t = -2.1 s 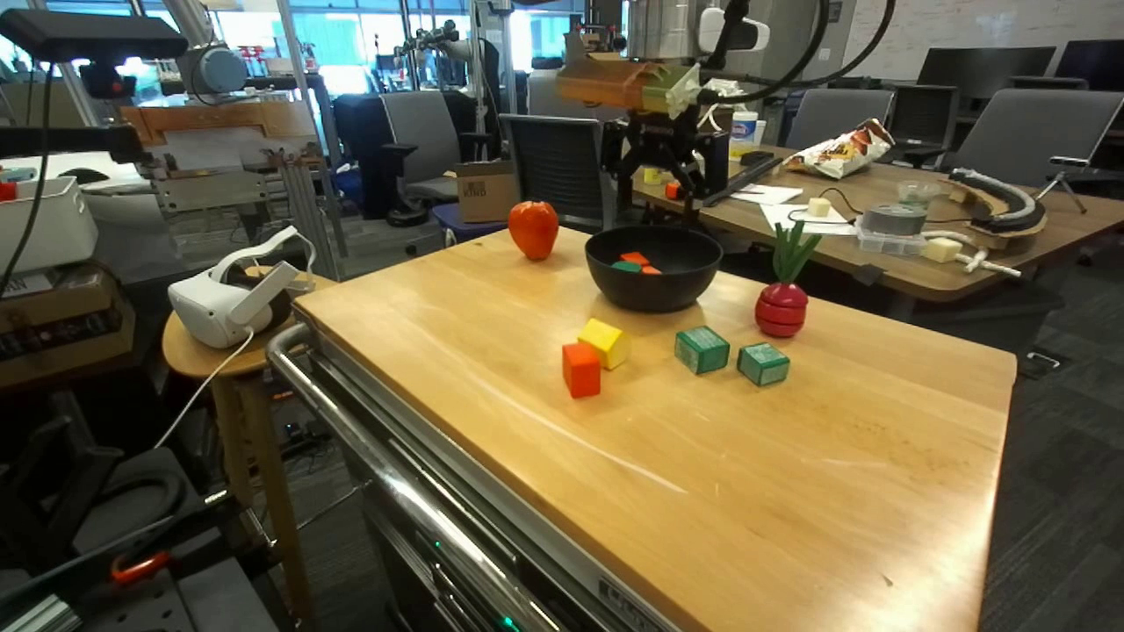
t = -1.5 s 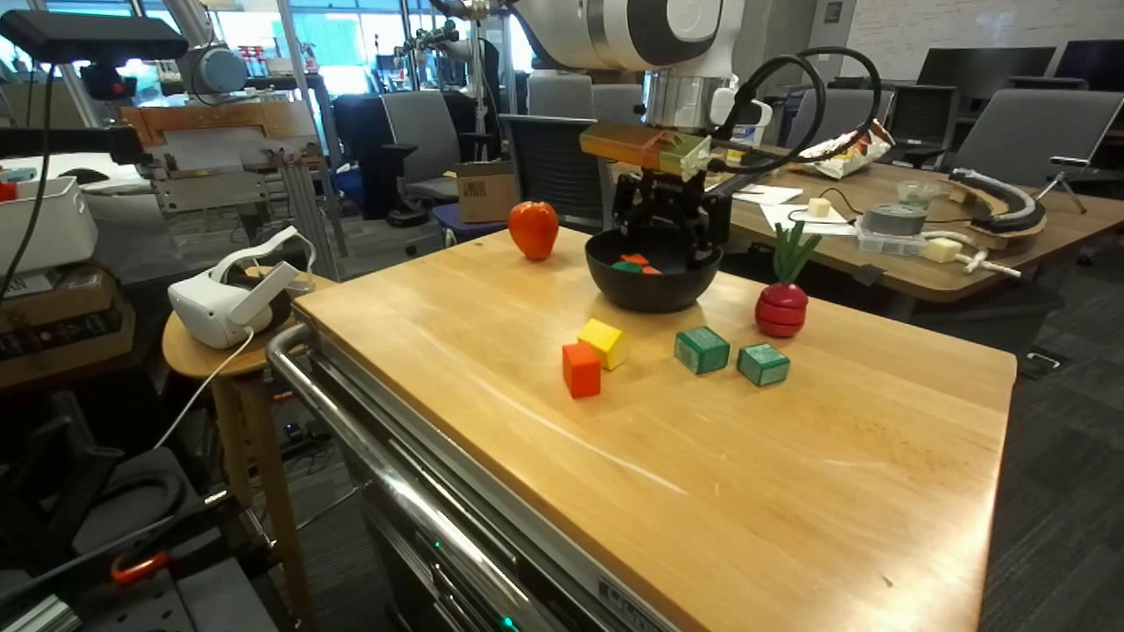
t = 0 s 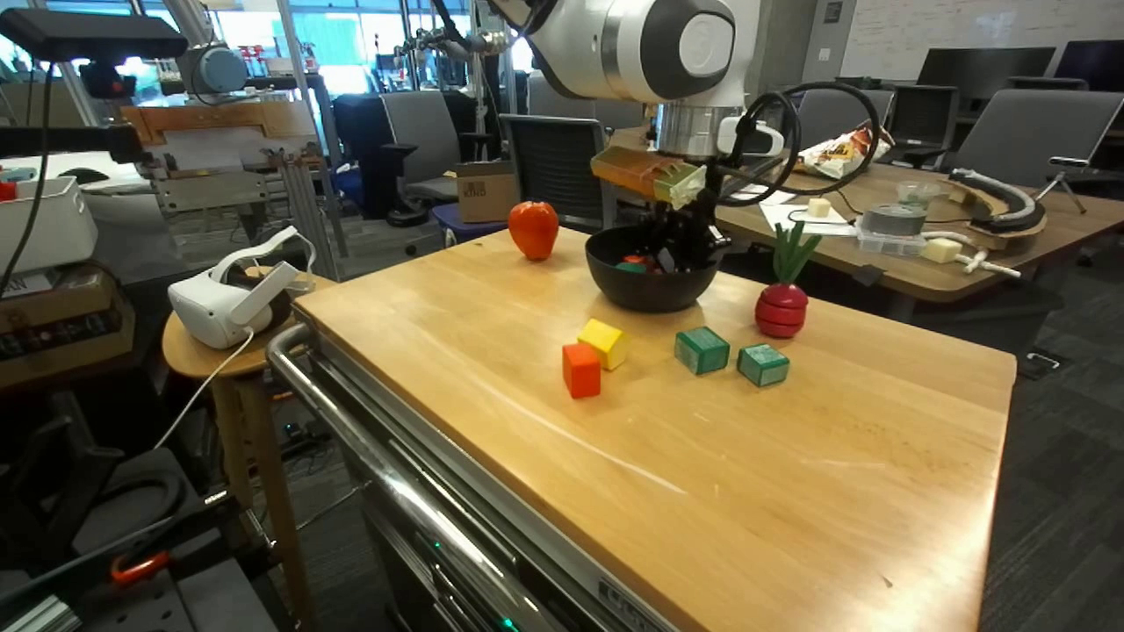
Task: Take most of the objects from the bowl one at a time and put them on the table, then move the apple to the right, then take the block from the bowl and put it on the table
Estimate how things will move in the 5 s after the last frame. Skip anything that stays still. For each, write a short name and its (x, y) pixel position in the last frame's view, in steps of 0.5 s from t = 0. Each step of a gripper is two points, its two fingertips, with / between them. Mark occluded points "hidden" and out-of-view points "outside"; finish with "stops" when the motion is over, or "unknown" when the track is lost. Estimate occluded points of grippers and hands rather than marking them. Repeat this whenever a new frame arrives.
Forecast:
black bowl: (653, 270) (658, 270) (660, 270) (661, 271) (664, 273) (668, 276) (671, 276) stops
small orange cube: (636, 267) (643, 268) (648, 269) (649, 269) (652, 270) (659, 272) (664, 273) (668, 272) (645, 239) (622, 206) (577, 220)
orange block: (660, 279) (668, 280) (673, 281) (672, 281) (678, 281) (696, 281) (701, 281) (706, 281) stops
gripper: (677, 301)/(668, 297) (718, 266)/(707, 261) (719, 254)/(680, 235) (683, 271)/(640, 244) (684, 302)/(640, 276) (698, 299)/(648, 282) (704, 293)/(651, 282) (691, 300)/(655, 292) (695, 271)/(673, 266) (675, 216)/(652, 213) (539, 222)/(517, 214)

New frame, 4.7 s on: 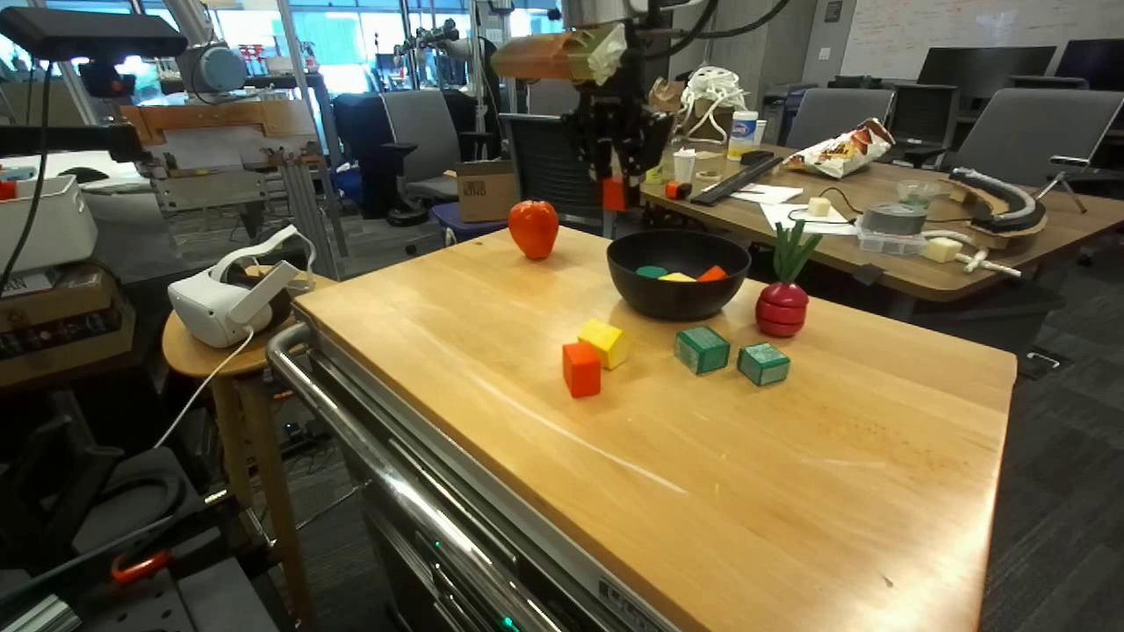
small orange cube: (615, 195) (558, 233) (527, 265) (537, 287) (546, 309) (550, 318) stops
gripper: (633, 208)/(610, 203) (524, 240)/(502, 231) (540, 299)/(519, 288) (574, 325)/(535, 303) (606, 254)/(543, 219) (636, 182)/(566, 156) (666, 197)/(605, 178) (700, 239)/(644, 219) (710, 265)/(655, 247) (702, 289)/(650, 269) (693, 295)/(651, 278)

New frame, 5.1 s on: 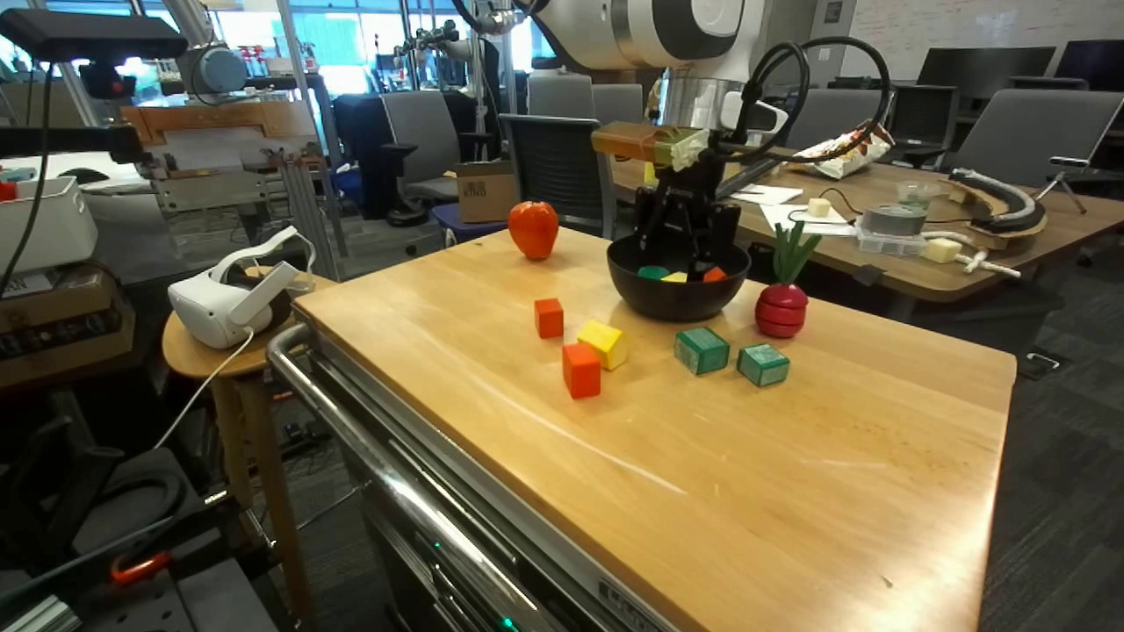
yellow block: (676, 288) (674, 266) (672, 244) (633, 195) (559, 205) (520, 271) (512, 293) stops
gripper: (692, 292)/(652, 276) (684, 280)/(664, 272) (701, 256)/(681, 249) (664, 172)/(641, 168) (571, 188)/(545, 182) (537, 265)/(511, 260) (543, 276)/(503, 269) (622, 177)/(555, 178) (696, 195)/(631, 184) (702, 240)/(649, 217) (683, 267)/(637, 241)

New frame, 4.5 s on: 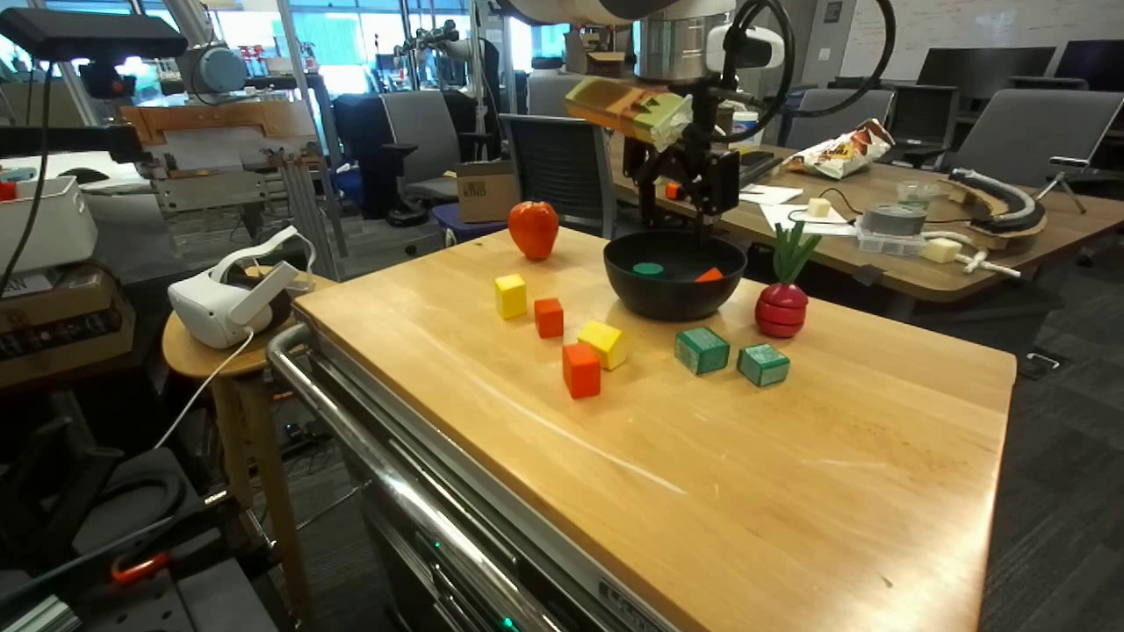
gripper: (701, 243)/(648, 219) (682, 267)/(637, 242) (679, 285)/(635, 257) (685, 301)/(642, 273) (679, 302)/(658, 288) (666, 231)/(666, 231) (650, 203)/(626, 198) (677, 269)/(626, 250) (676, 291)/(626, 267) (674, 306)/(638, 286) (677, 299)/(657, 285)

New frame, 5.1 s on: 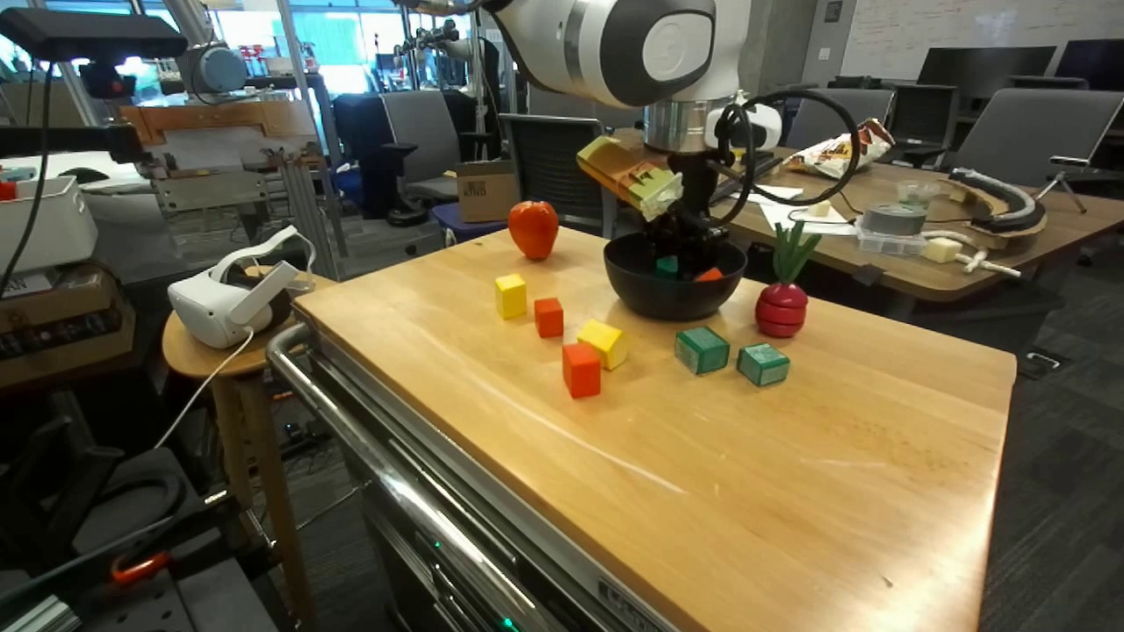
green cylinder: (667, 272) (645, 226) (536, 220) (506, 246) (534, 252) (562, 258) hidden hidden hidden hidden hidden
gripper: (683, 293)/(663, 278) (668, 241)/(643, 227) (547, 237)/(518, 227) (524, 257)/(493, 252) (553, 230)/(523, 227) (578, 266)/(551, 261) (612, 245)/(568, 236) (669, 181)/(601, 174) (630, 209)/(570, 187) (578, 182)/(520, 168) (564, 194)/(507, 182)

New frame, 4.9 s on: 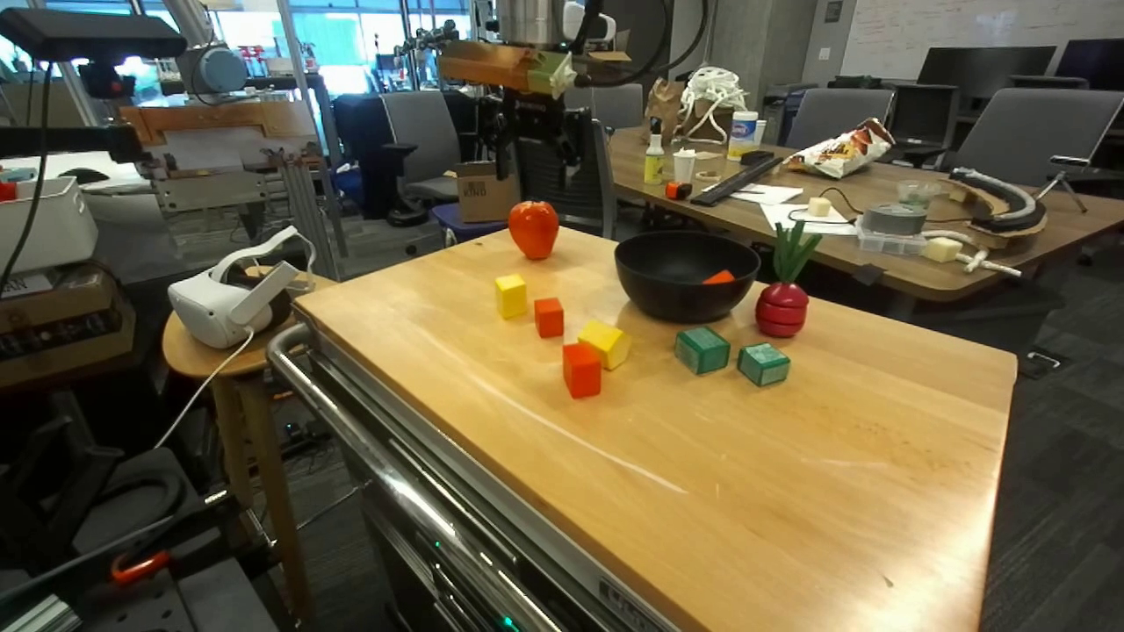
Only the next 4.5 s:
red apple: (534, 232) (534, 232) (534, 232) (534, 232) (534, 232) (534, 232) (534, 232) (535, 231) (543, 225) (551, 216)
gripper: (563, 194)/(506, 182) (583, 200)/(527, 186) (656, 196)/(604, 176) (597, 172)/(549, 152) (561, 187)/(517, 168) (563, 216)/(521, 204) (552, 213)/(508, 208) (552, 219)/(508, 213) (554, 226)/(519, 220) (582, 190)/(547, 183)

